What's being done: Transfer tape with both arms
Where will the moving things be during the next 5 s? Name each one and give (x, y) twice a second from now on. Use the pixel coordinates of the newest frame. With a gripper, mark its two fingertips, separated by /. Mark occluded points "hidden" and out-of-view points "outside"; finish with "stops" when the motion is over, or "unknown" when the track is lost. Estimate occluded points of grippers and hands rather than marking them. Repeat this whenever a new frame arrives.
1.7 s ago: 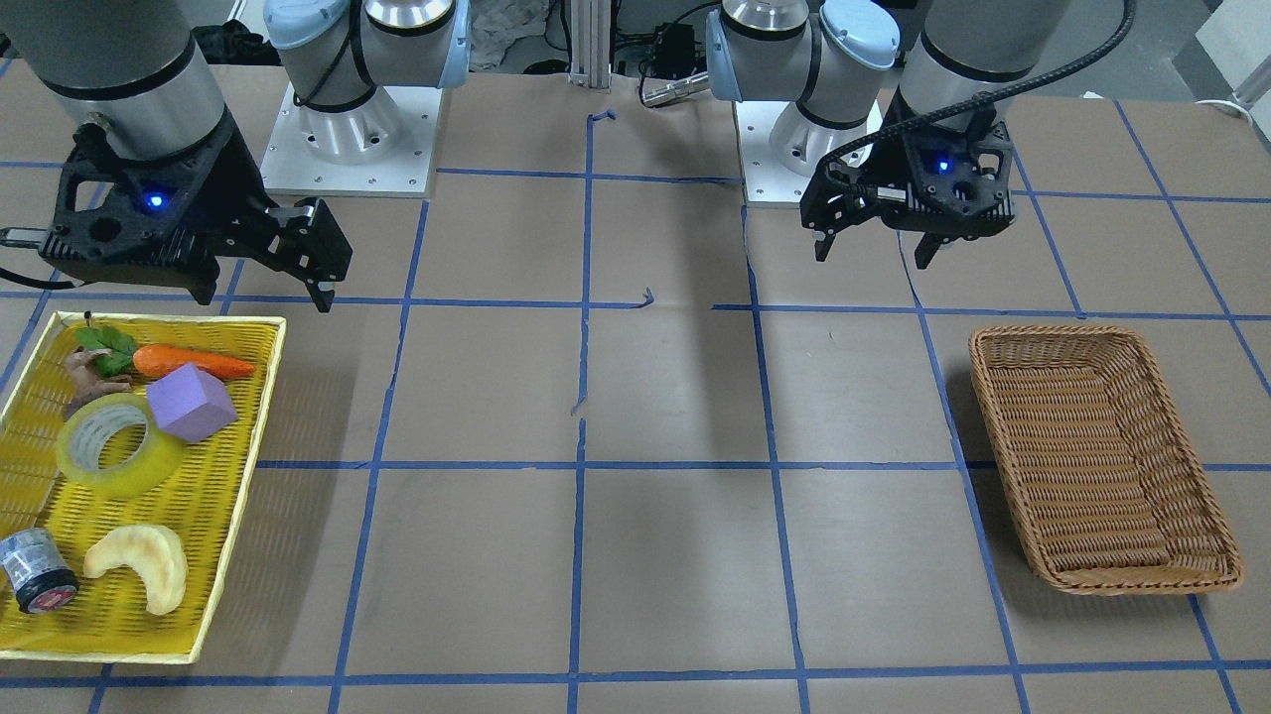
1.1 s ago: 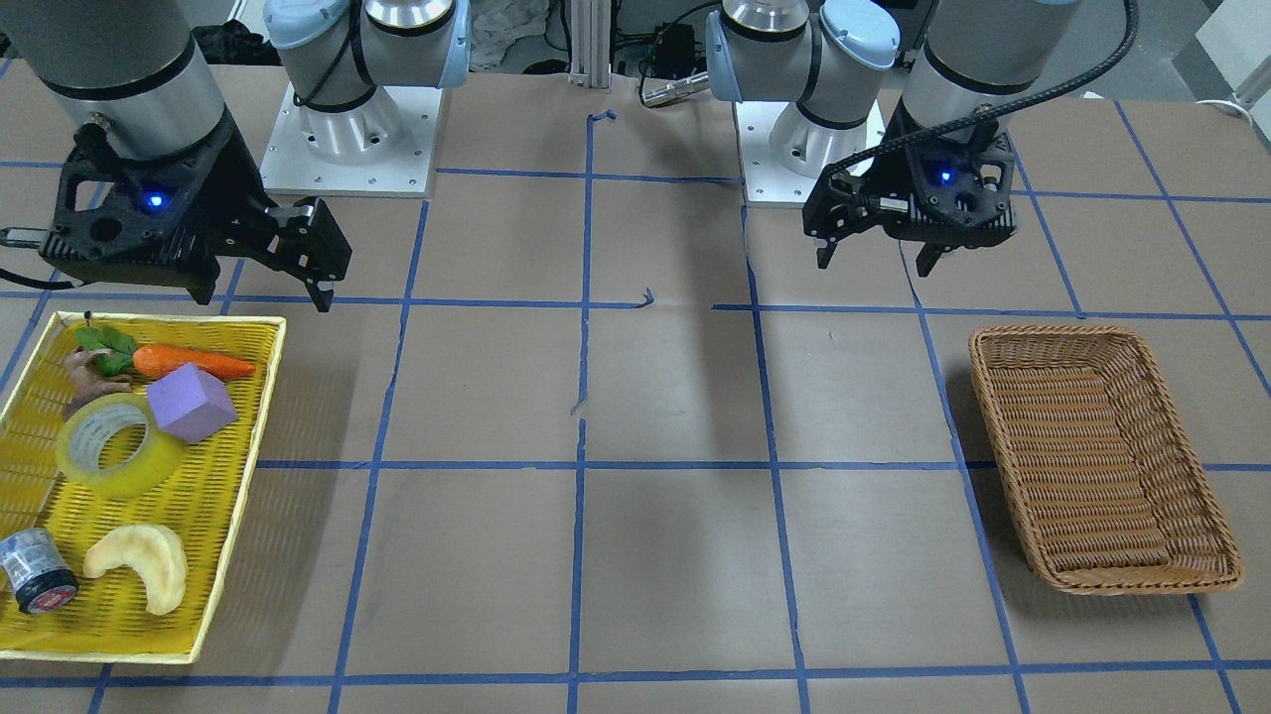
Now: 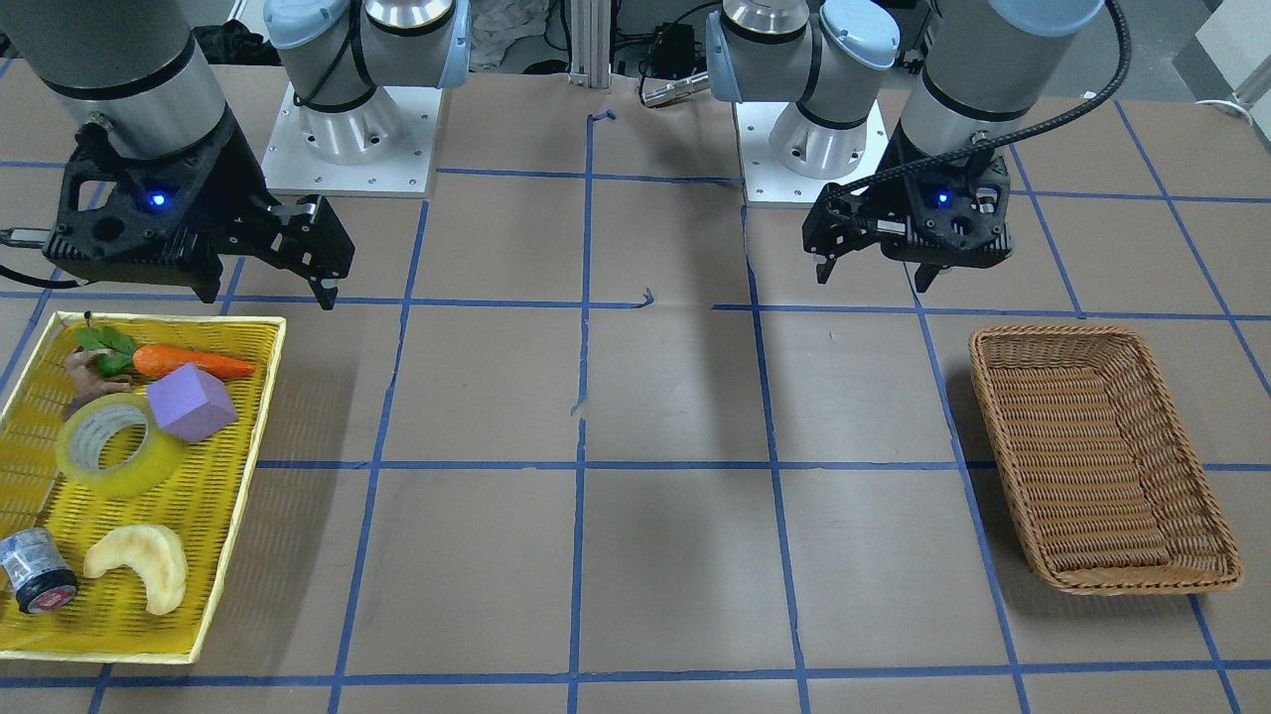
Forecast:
robot's right gripper: (328, 300)/(220, 294) (329, 299)/(221, 293) (330, 297)/(222, 291) (331, 295)/(224, 290) (336, 296)/(230, 291) (335, 299)/(228, 295) (267, 308)/(155, 319) (120, 343)/(10, 373) (61, 415)/outside (102, 439)/(21, 484) (117, 445)/(57, 477)

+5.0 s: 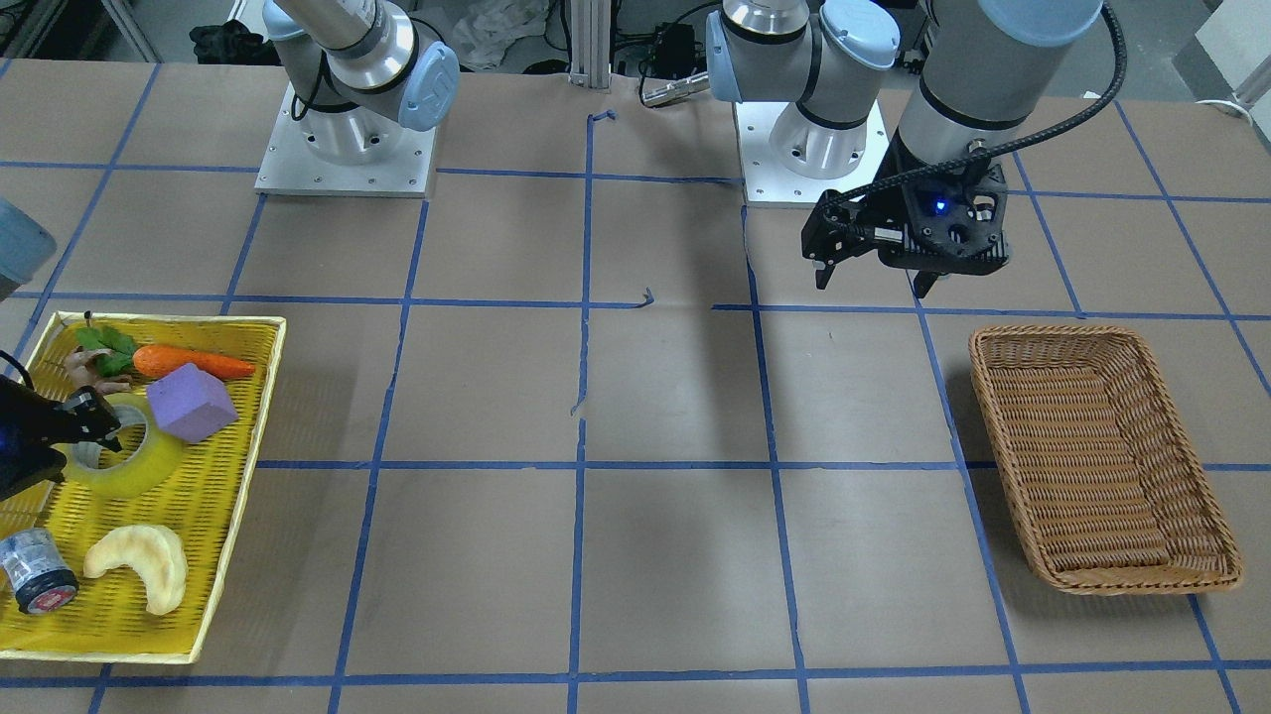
yellow tape roll: (117, 444) (93, 455) (68, 465) (192, 506) (374, 560) (511, 589) (586, 585) stops
robot's left gripper: (912, 292)/(822, 285) (912, 293)/(822, 285) (912, 293)/(822, 286) (912, 294)/(823, 286) (912, 294)/(822, 287) (912, 294)/(823, 287) (913, 300)/(824, 293) (915, 328)/(826, 322) (909, 397)/(819, 393) (832, 497)/(745, 490) (730, 575)/(647, 567)
robot's right gripper: (117, 445)/(57, 477) (88, 458)/(70, 468) (14, 480)/outside (113, 527)/(89, 535) (333, 578)/(312, 581) (493, 588)/(475, 587) (554, 579)/(537, 577) (581, 576)/(529, 570) (559, 534)/(481, 529) (452, 422)/(355, 413) (395, 309)/(297, 302)

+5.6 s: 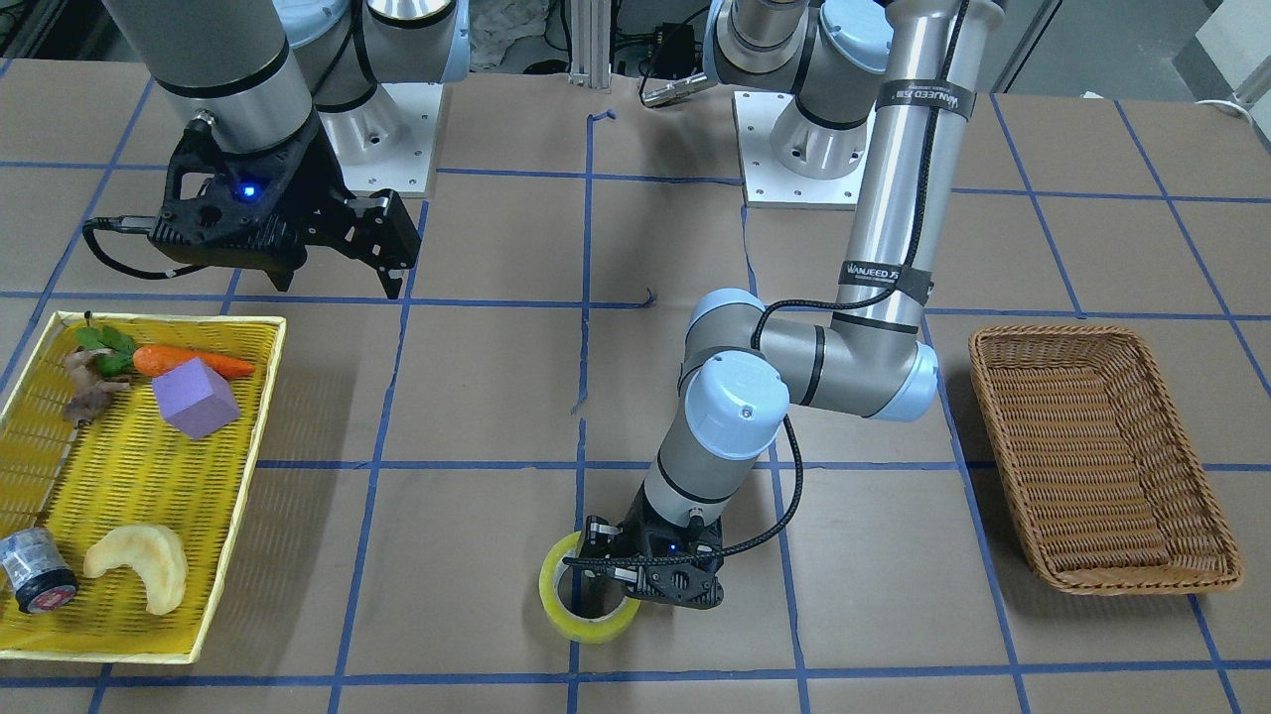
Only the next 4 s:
yellow tape roll: (592, 585) (694, 562) (796, 539) (898, 513) (1000, 468) (1102, 423) (1096, 428) (1082, 436) (1082, 436)
robot's left gripper: (660, 596)/(593, 586) (633, 578)/(614, 575) (699, 569)/(679, 566) (974, 524)/(952, 522) (1165, 456)/(1148, 453) (1165, 418)/(1150, 417) (1150, 424)/(1127, 423) (1203, 387)/(1133, 388) (1142, 334)/(1057, 343)
robot's right gripper: (392, 291)/(293, 284) (353, 299)/(249, 289) (330, 308)/(225, 295) stops

